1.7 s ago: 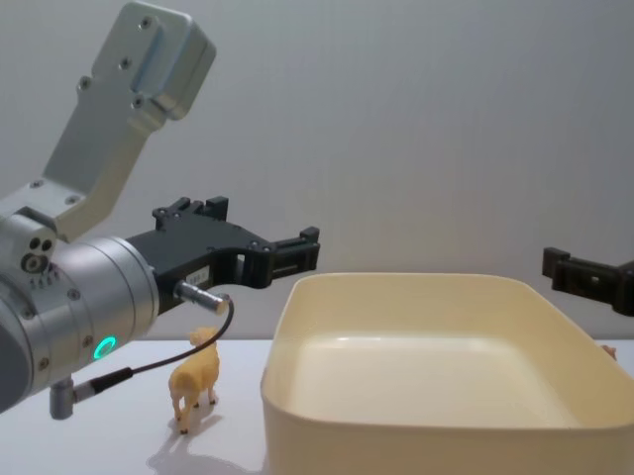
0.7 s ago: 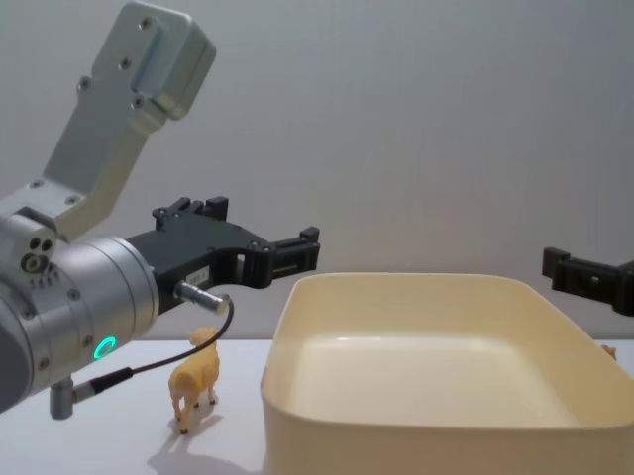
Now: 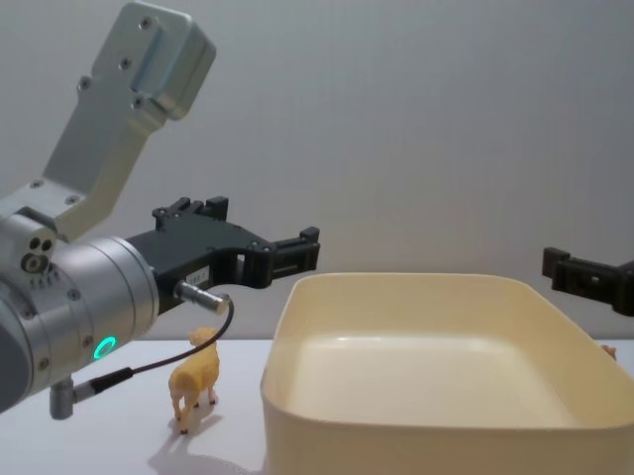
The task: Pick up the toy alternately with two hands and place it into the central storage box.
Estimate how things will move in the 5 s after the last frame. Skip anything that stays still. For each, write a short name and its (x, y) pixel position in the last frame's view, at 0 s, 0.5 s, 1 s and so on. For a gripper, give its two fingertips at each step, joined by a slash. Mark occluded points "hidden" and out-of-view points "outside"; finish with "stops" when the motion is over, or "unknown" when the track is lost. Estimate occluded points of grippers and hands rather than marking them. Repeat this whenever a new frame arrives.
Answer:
black toy panther: hidden hidden hidden hidden hidden hidden hidden (630, 358) (632, 327) hidden (630, 195)
right gripper: (548, 262)/(632, 252) (576, 268)/(632, 258) (604, 274)/(632, 264) outside outside outside outside outside outside outside outside

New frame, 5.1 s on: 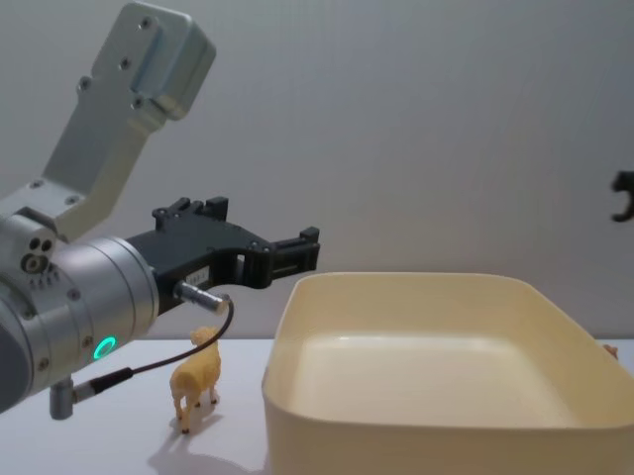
black toy panther: (630, 195) (530, 218) (417, 357) (405, 369) (403, 369) (403, 369) (403, 369) (402, 369) (399, 369) stops
beige storage box: (451, 378) (451, 378) (451, 378) (451, 378) (451, 378) (451, 378) (451, 378) (446, 378) (435, 378) (426, 378) (423, 378)
right gripper: outside (535, 255)/(548, 240) (430, 255)/(482, 243) (477, 247)/(556, 234) (546, 248)/(629, 237) (593, 282)/(632, 270) (627, 319)/(632, 306) (608, 357)/(632, 345) (593, 381)/(632, 368) (586, 392)/(632, 379) (596, 400)/(632, 389)

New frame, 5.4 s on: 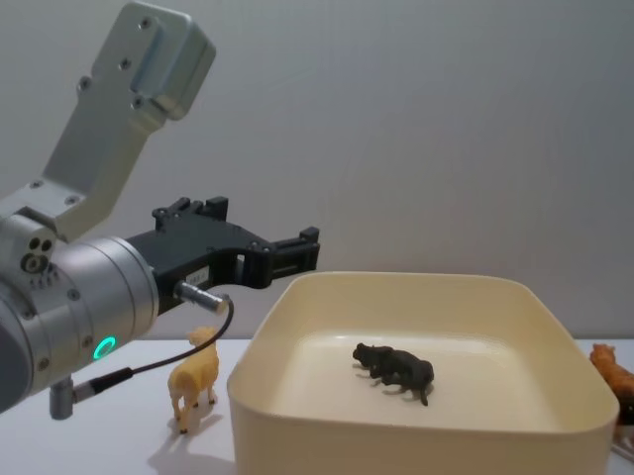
orange toy tiger: (621, 386) (621, 384) (625, 316) (629, 249) (564, 234) (512, 295) (480, 398) stops
left gripper: (220, 210)/(312, 243) (220, 210)/(312, 243) (220, 210)/(312, 243) (220, 210)/(312, 243) (220, 210)/(312, 243) (220, 210)/(312, 243) (220, 210)/(312, 243) (220, 210)/(312, 243) (222, 215)/(313, 248) (186, 232)/(277, 260) (167, 259)/(259, 285)
right gripper: (610, 407)/(632, 398) (611, 404)/(632, 396) (618, 336)/(632, 328) (626, 268)/(632, 260) (552, 244)/(568, 237) (479, 245)/(513, 237) (421, 255)/(475, 246) (460, 225)/(517, 217) (484, 208)/(543, 199) (492, 203)/(551, 194) (494, 201)/(553, 192)

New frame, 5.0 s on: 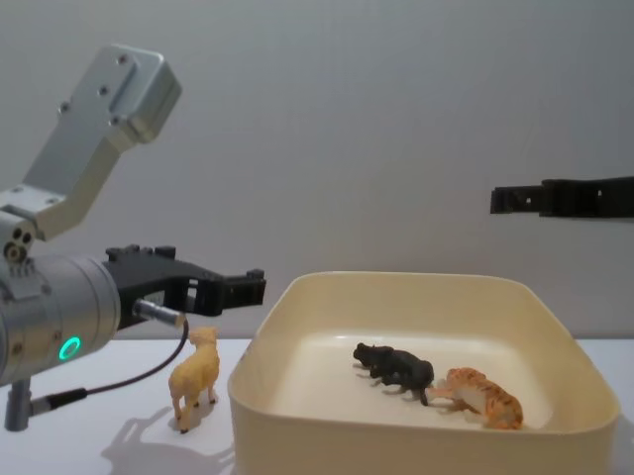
yellow toy sheep: (195, 375) (195, 375) (195, 375) (195, 375) (194, 374) (194, 366) (197, 328) (201, 290) (223, 260) (272, 242) (322, 224)
left gripper: (167, 259)/(259, 285) (150, 295)/(241, 318) (136, 318)/(225, 340) (124, 340)/(212, 361) (130, 352)/(215, 370) (145, 352)/(221, 366) (163, 319)/(220, 330) (181, 287)/(220, 294) (212, 259)/(240, 265) (261, 239)/(290, 247) (311, 220)/(340, 228)

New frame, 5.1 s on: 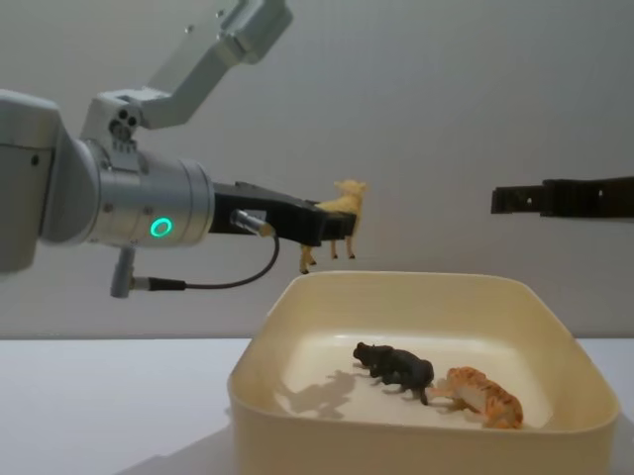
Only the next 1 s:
yellow toy sheep: (332, 221) (324, 311) (317, 383)
left gripper: (321, 216)/(350, 225) (314, 215)/(368, 233) (309, 214)/(382, 240)

